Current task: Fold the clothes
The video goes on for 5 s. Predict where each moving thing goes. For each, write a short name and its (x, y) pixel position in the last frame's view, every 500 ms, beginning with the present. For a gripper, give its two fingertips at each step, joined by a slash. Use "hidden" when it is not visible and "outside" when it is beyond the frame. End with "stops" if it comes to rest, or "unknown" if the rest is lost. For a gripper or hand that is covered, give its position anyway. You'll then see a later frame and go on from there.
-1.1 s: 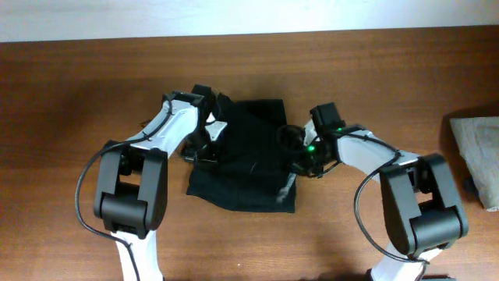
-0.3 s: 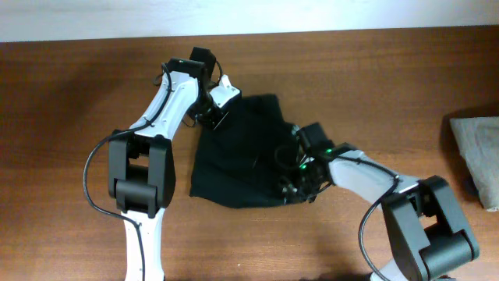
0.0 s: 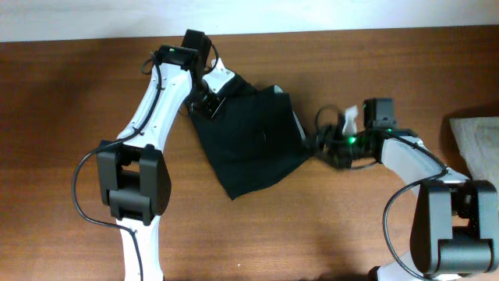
black folded garment: (250, 137) (261, 125) (271, 117) (329, 108) (461, 91) (480, 101) (478, 107) (477, 110) stops
robot's left gripper: (211, 110)/(224, 118) (211, 109)/(226, 119) (218, 131)/(231, 140) (206, 100)/(222, 109) (204, 108)/(220, 116) (208, 110)/(223, 118) (202, 107)/(222, 116) (92, 90)/(141, 90) (50, 94)/(112, 90) stops
robot's right gripper: (303, 140)/(314, 153) (248, 151)/(260, 161) (271, 138)/(285, 150) (342, 93)/(343, 94) outside outside outside (483, 54)/outside (361, 97)/(403, 86) (383, 172)/(432, 175) (361, 178)/(401, 181)

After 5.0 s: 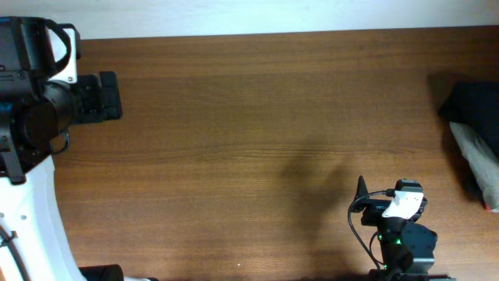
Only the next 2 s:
robot's left gripper: (51, 94)/(112, 90) (43, 48)/(107, 43) (100, 175)/(148, 168) (125, 178)/(169, 178) (125, 178)/(169, 178)

